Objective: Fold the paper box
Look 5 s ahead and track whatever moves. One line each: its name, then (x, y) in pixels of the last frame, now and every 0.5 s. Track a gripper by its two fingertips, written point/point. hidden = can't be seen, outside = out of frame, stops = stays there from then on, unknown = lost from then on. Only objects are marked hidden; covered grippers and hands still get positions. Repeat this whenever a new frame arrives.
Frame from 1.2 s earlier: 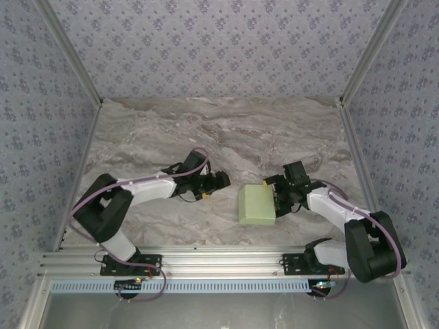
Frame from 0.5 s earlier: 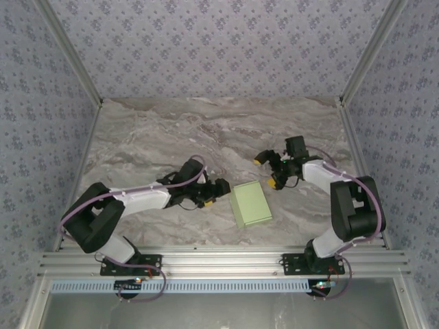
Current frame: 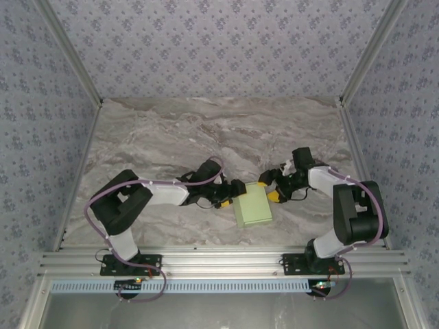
light green paper box: (252, 204) (250, 202) (249, 202) (248, 201) (247, 200) (243, 198) (233, 197) (229, 197) stops
robot's left gripper: (232, 201)/(246, 193) (235, 200)/(247, 189) (229, 197)/(242, 187) (235, 221)/(251, 215) (236, 221)/(252, 215) (213, 196)/(227, 187) (168, 188)/(181, 173) (144, 181)/(162, 167) (135, 172)/(159, 174) (140, 157)/(162, 161) (132, 157)/(154, 158)
robot's right gripper: (257, 184)/(266, 196) (252, 185)/(260, 196) (255, 185)/(263, 197) (257, 199)/(266, 211) (251, 199)/(260, 209) (253, 187)/(263, 196) (219, 175)/(230, 177) (204, 151)/(222, 144) (287, 158)/(313, 158) (291, 163)/(315, 163) (293, 155)/(317, 156)

